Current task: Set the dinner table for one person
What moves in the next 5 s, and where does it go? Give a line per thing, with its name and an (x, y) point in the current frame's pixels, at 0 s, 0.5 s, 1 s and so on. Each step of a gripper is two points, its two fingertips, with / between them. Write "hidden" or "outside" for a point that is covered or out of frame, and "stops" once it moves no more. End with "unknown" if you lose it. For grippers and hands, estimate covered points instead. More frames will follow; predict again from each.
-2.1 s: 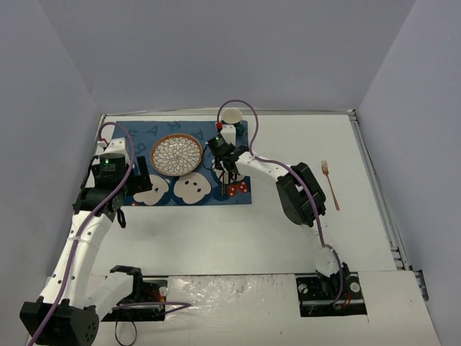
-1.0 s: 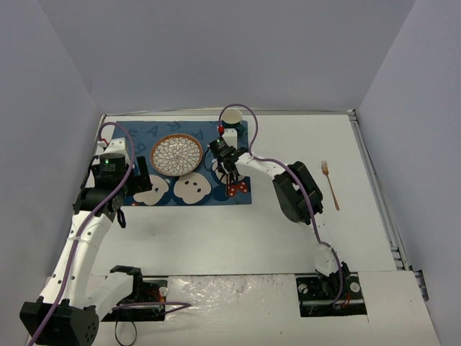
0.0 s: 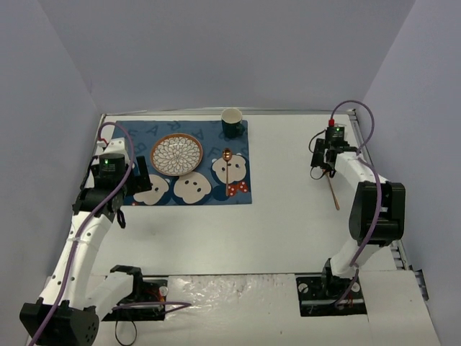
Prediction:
copper fork: (330, 184) (330, 184) (328, 183) (309, 178) (254, 167) (245, 166) (241, 165) (240, 166) (240, 166) (229, 165) (170, 157)
robot's left gripper: (118, 187)/(145, 181) (118, 187)/(146, 182) (118, 187)/(146, 182) (122, 186)/(149, 182) (157, 181)/(183, 180) (212, 190)/(233, 192) (228, 190)/(242, 192) (237, 188)/(242, 189) (239, 189)/(239, 189) (230, 192)/(230, 192) (181, 173)/(181, 173)
robot's right gripper: (317, 165)/(331, 168) (326, 180)/(334, 181) (327, 178)/(329, 178) (309, 176)/(309, 176) (255, 158)/(255, 158) (243, 157)/(243, 157) (241, 156)/(241, 156) (240, 156)/(240, 156) (241, 158)/(241, 158) (232, 153)/(249, 158) (265, 141)/(286, 149)

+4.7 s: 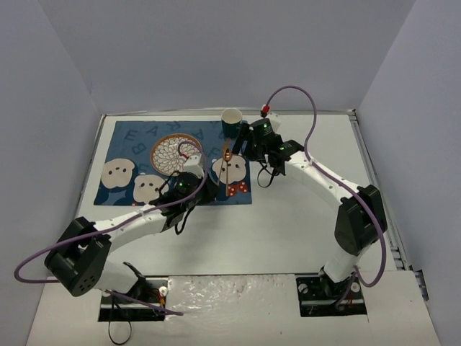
copper fork: (222, 164) (142, 153) (136, 158) (131, 165) (130, 169) stops
robot's left gripper: (221, 188)/(221, 188) (159, 170)/(159, 170) (137, 173)/(137, 173) (135, 181)/(135, 181) (131, 184)/(131, 184) (130, 189)/(130, 189) (119, 190)/(128, 183) (113, 177)/(126, 171) (118, 174)/(131, 171) (119, 187)/(136, 186) (112, 189)/(129, 188)
robot's right gripper: (235, 148)/(255, 154) (269, 148)/(291, 155) (274, 165)/(297, 168) (274, 169)/(297, 169) (274, 170)/(297, 170) (274, 171)/(297, 170) (273, 170)/(297, 170) (274, 170)/(297, 170) (281, 169)/(304, 169) stops

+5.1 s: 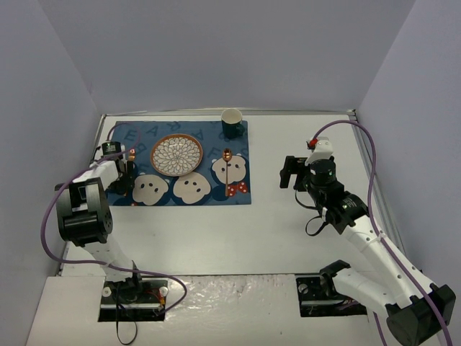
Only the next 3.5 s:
robot's left gripper: (110, 190)/(127, 189) (108, 190)/(125, 189) (108, 190)/(125, 189) (93, 168)/(117, 163) (82, 164)/(115, 157) (76, 194)/(110, 187) (73, 197)/(107, 188) (74, 201)/(108, 191)
robot's right gripper: (281, 172)/(305, 172) (281, 172)/(305, 172) (281, 172)/(305, 172) (287, 169)/(312, 169) (311, 157)/(341, 160) (331, 164)/(364, 168) (333, 167)/(366, 171) (334, 168)/(367, 172)

